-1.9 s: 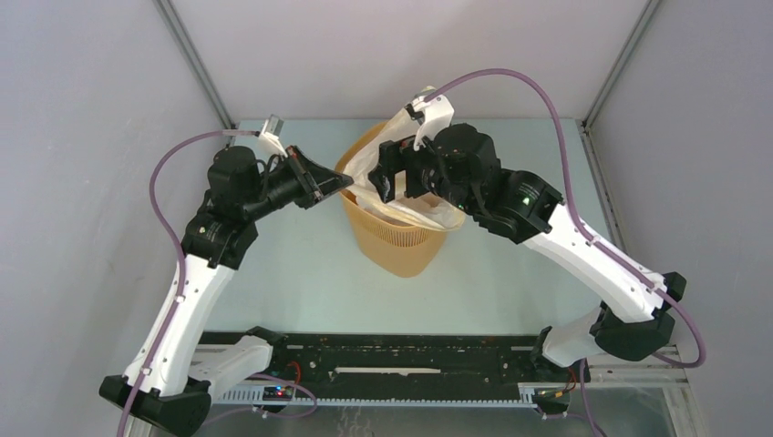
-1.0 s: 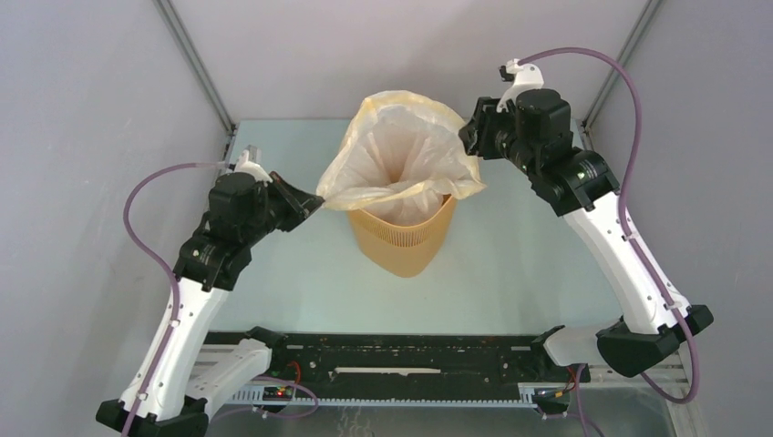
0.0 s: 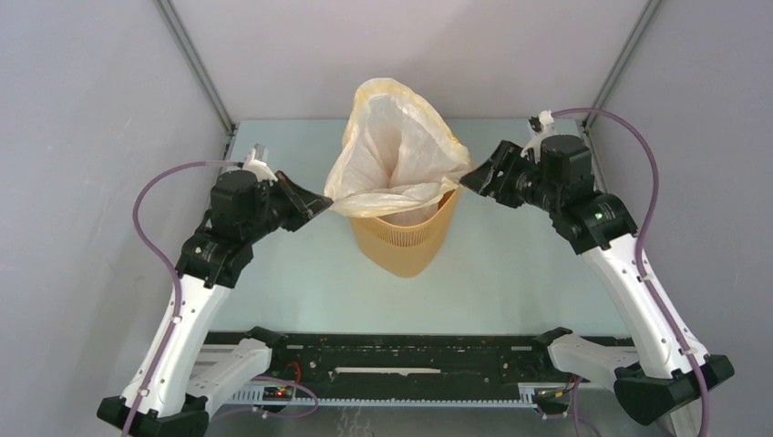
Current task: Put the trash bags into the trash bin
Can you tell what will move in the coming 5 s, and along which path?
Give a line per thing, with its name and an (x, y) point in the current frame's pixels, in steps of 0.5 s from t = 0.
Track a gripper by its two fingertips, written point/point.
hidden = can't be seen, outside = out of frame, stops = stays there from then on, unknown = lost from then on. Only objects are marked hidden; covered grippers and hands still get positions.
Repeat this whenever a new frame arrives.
translucent trash bag: (395, 158) (395, 165) (390, 165) (390, 165) (395, 167) (403, 170) (402, 175) (400, 180) (398, 184) (394, 177) (395, 178)
robot's left gripper: (330, 200)/(330, 200) (328, 210)/(328, 210) (329, 217)/(329, 217) (333, 216)/(333, 216) (333, 215)/(333, 215) (325, 214)/(325, 214) (313, 203)/(313, 203) (316, 196)/(316, 196) (312, 202)/(312, 202) (298, 196)/(317, 184) (287, 150)/(317, 138)
robot's right gripper: (463, 179)/(481, 186) (484, 185)/(484, 185) (482, 190)/(490, 192) (460, 163)/(474, 176) (467, 174)/(467, 174) (483, 192)/(483, 192) (480, 208)/(480, 208) (477, 232)/(477, 232) (478, 235)/(478, 235) (475, 205)/(493, 208) (469, 186)/(490, 175)

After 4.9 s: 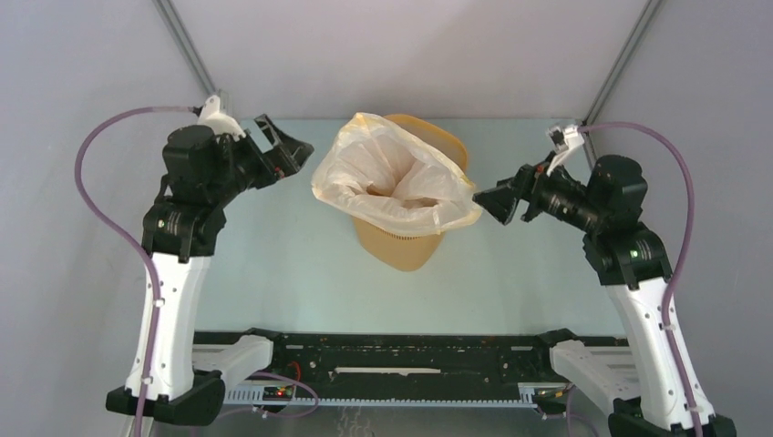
translucent trash bag: (395, 179) (396, 174) (396, 175) (397, 176) (399, 177) (407, 176) (414, 174) stops
robot's left gripper: (281, 159)/(311, 146) (325, 135)/(342, 129) (326, 140)/(346, 136) (334, 140)/(343, 137) (343, 135)/(343, 135) (353, 132)/(353, 132) (358, 134)/(358, 134) (362, 149)/(362, 149) (364, 151)/(364, 151) (365, 123)/(365, 123) (367, 128)/(367, 128)
robot's right gripper: (474, 195)/(495, 184) (459, 169)/(468, 164) (452, 165)/(470, 158) (453, 161)/(465, 157) (463, 147)/(463, 147) (467, 139)/(467, 139) (467, 131)/(467, 131) (488, 149)/(488, 150) (488, 142)/(497, 153) (463, 125)/(472, 135) (471, 132)/(471, 132)

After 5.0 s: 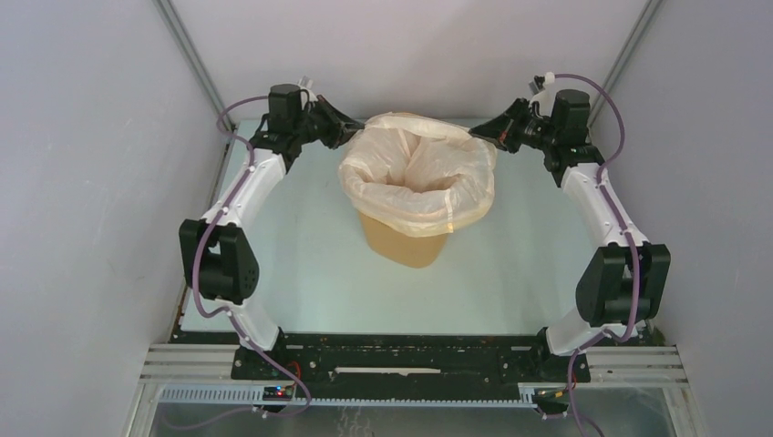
robot's left gripper: (367, 127)/(367, 127) (371, 129)/(371, 129) (366, 139)/(366, 139) (357, 173)/(357, 173) (316, 160)/(324, 139) (355, 159)/(358, 142) (364, 158)/(364, 158) (357, 179)/(357, 179) (350, 185)/(351, 183) (351, 188)/(352, 187) (354, 190)/(355, 189)
robot's right gripper: (471, 131)/(471, 131) (468, 138)/(468, 138) (463, 144)/(463, 144) (473, 152)/(473, 152) (465, 152)/(465, 152) (457, 142)/(457, 142) (453, 145)/(453, 145) (456, 163)/(456, 163) (491, 156)/(505, 173) (476, 208)/(485, 224) (454, 207)/(455, 211)

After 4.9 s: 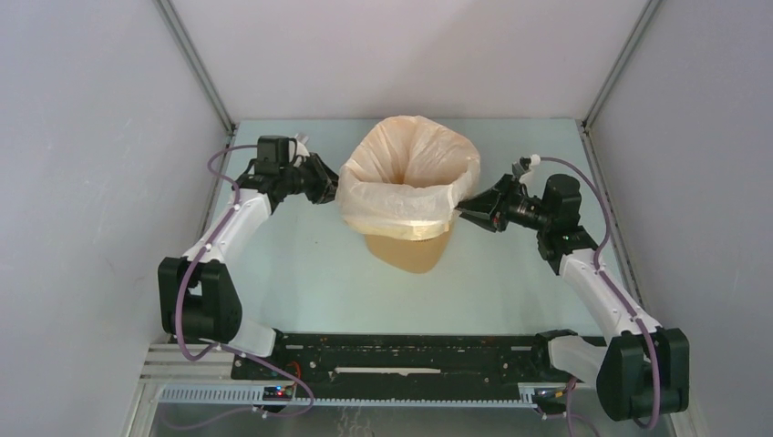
translucent trash bag: (408, 179) (409, 183) (416, 187) (425, 191) (429, 192) (430, 192) (432, 190) (435, 190) stops
orange trash bin: (411, 196) (411, 194) (416, 196) (424, 198) (427, 198) (429, 198) (430, 196) (433, 196) stops
robot's left gripper: (353, 190)/(354, 189) (354, 190)/(355, 190) (358, 197)/(358, 196) (369, 208)/(369, 207) (373, 214)/(373, 213) (373, 212)/(373, 212) (373, 211)/(373, 211) (374, 212)/(374, 212) stops
robot's right gripper: (455, 205)/(457, 212) (455, 225)/(455, 225) (454, 228)/(458, 231) (498, 194)/(519, 201) (424, 174)/(440, 174) (430, 153)/(448, 155) (410, 165)/(436, 163) (402, 213)/(432, 208) (416, 199)/(445, 197) (412, 223)/(441, 219) (412, 205)/(443, 200)

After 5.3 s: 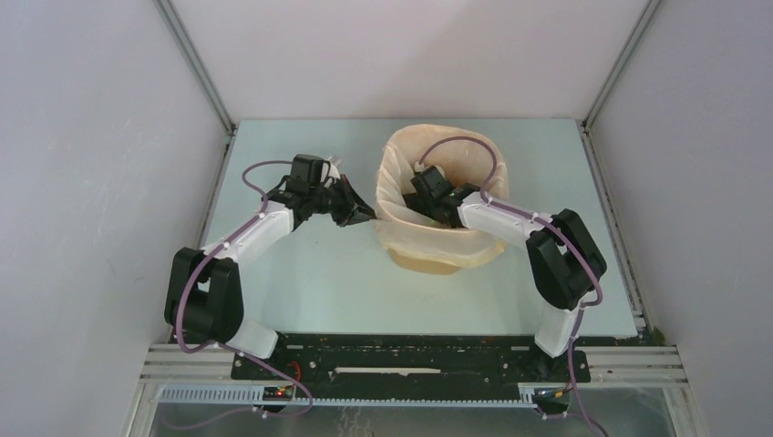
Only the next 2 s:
robot's left gripper: (379, 216)/(379, 216) (379, 217)/(379, 217) (367, 225)/(373, 221) (296, 182)/(321, 166) (164, 131)/(197, 141)
robot's right gripper: (415, 231)/(444, 225) (411, 202)/(443, 198) (421, 159)/(458, 157) (516, 146)/(554, 148) (579, 118)/(611, 122)

